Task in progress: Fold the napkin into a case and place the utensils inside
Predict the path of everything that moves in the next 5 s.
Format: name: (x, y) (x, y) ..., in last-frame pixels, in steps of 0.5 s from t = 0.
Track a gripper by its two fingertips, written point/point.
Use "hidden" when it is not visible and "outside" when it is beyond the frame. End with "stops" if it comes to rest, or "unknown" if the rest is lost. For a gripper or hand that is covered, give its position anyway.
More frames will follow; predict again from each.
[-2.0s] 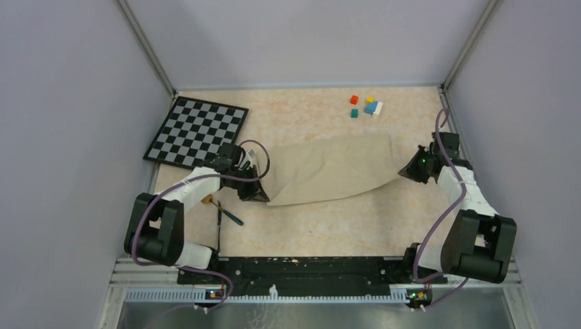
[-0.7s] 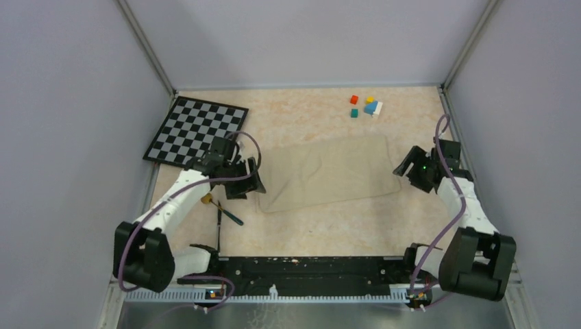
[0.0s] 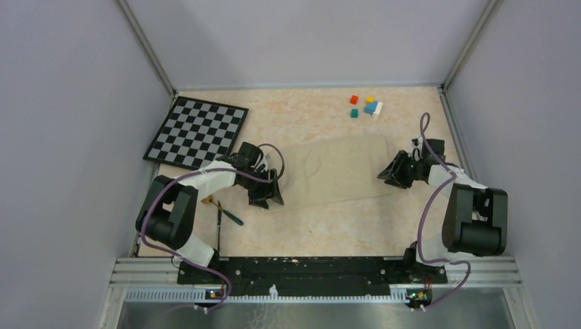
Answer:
robot's left gripper: (269, 206)/(282, 203) (254, 201)/(273, 195) (251, 208)/(257, 206) (251, 178)/(263, 174) (270, 155)/(271, 155) (256, 148)/(261, 144) (251, 151)/(255, 148) (253, 159)/(265, 154) (247, 191)/(263, 187) (254, 194)/(268, 191) (257, 197)/(261, 196)
robot's right gripper: (379, 177)/(385, 181) (381, 178)/(392, 185) (378, 176)/(387, 182) (364, 150)/(374, 157) (361, 136)/(364, 140) (368, 134)/(374, 140) (364, 135)/(369, 141) (364, 136)/(375, 141) (372, 176)/(379, 181) (378, 171)/(386, 177) (380, 172)/(388, 177)

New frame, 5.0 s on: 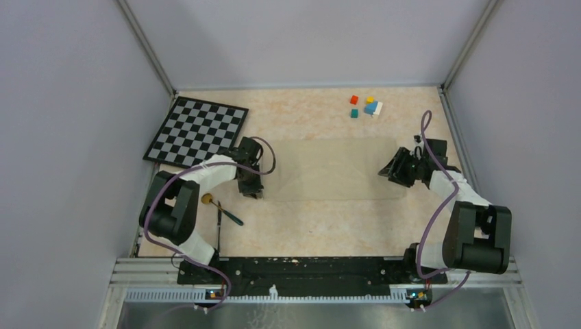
robot's left gripper: (257, 197)/(260, 197) (257, 197)/(258, 197) (256, 201)/(267, 200) (253, 195)/(267, 193) (257, 198)/(263, 197) (260, 197)/(260, 197) (258, 193)/(269, 191) (278, 191)/(290, 191) (276, 196)/(288, 195) (275, 196)/(287, 195) (279, 200)/(290, 199)
robot's right gripper: (380, 173)/(388, 178) (381, 175)/(390, 180) (381, 175)/(390, 180) (381, 175)/(389, 179) (381, 174)/(389, 179) (382, 177)/(391, 182) (389, 179)/(401, 187) (389, 169)/(404, 174) (384, 171)/(401, 173) (384, 169)/(391, 170) (392, 168)/(392, 168)

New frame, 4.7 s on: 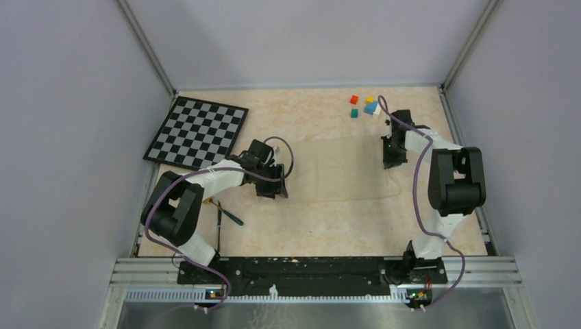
beige cloth napkin: (330, 171) (346, 173) (354, 176) (335, 180) (331, 182) (329, 182) (328, 181) (327, 179) stops
robot's left gripper: (275, 197)/(286, 196) (290, 207)/(302, 206) (284, 181)/(297, 179) (254, 183)/(267, 179) (255, 191)/(268, 187) (256, 191)/(269, 187) (256, 191)/(269, 187) (256, 193)/(269, 189) (259, 196)/(271, 192) (262, 201)/(274, 196) (262, 201)/(273, 196)
robot's right gripper: (386, 168)/(387, 168) (404, 165)/(404, 165) (400, 164)/(400, 164) (330, 180)/(330, 180) (315, 183)/(315, 183) (307, 181)/(307, 181) (307, 180)/(307, 180) (308, 177)/(308, 177) (309, 175)/(309, 175) stops

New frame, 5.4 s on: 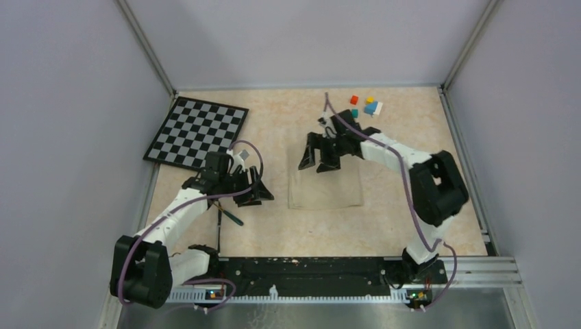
robot's left gripper: (262, 202)/(273, 197) (278, 195)/(286, 193) (298, 160)/(305, 157) (295, 150)/(307, 146) (292, 147)/(303, 142) (290, 143)/(301, 137) (289, 147)/(300, 141) (290, 145)/(309, 141) (292, 189)/(309, 185) (300, 193)/(316, 191) (308, 217)/(324, 216)
robot's right gripper: (299, 168)/(316, 171) (331, 175)/(333, 175) (348, 198)/(355, 202) (345, 167)/(358, 175) (341, 139)/(350, 148) (345, 126)/(355, 135) (330, 134)/(336, 142) (342, 135)/(351, 142) (345, 177)/(353, 185) (338, 186)/(346, 193) (342, 175)/(352, 183)

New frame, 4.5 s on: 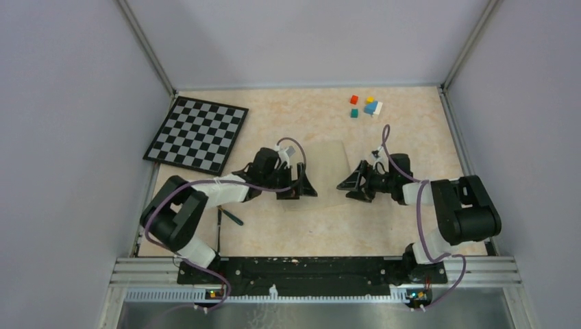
beige cloth napkin: (319, 176) (320, 184) (318, 190) (317, 192) (329, 188) stops
robot's left gripper: (300, 197)/(316, 193) (310, 219)/(326, 218) (312, 198)/(329, 196) (285, 199)/(302, 196) (298, 209)/(317, 208) (295, 211)/(311, 210) (291, 214)/(302, 215) (289, 214)/(298, 214) (291, 216)/(295, 216) stops
robot's right gripper: (338, 187)/(346, 194) (342, 172)/(352, 180) (340, 160)/(354, 164) (340, 172)/(350, 179) (343, 160)/(359, 164) (356, 208)/(362, 211) (359, 211)/(364, 214) (360, 212)/(361, 213) (338, 200)/(338, 200) (307, 171)/(307, 171) (300, 169)/(300, 169)

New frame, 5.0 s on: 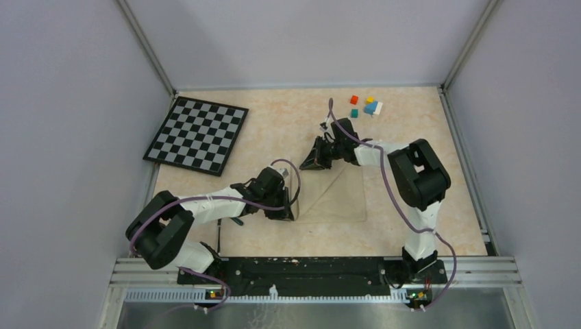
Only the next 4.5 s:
robot's left gripper: (290, 219)/(293, 218) (292, 219)/(294, 218) (289, 219)/(293, 219) (284, 217)/(292, 217) (291, 216)/(294, 216) (294, 216)/(296, 216) (296, 217)/(296, 217) (298, 178)/(299, 177) stops
robot's right gripper: (300, 168)/(300, 168) (296, 162)/(296, 163) (297, 163)/(297, 163) (298, 161)/(298, 162) (297, 161)/(298, 161) (309, 148)/(322, 153) (303, 192)/(311, 196) (307, 183)/(313, 187) (308, 185)/(313, 189) (323, 173)/(328, 179)

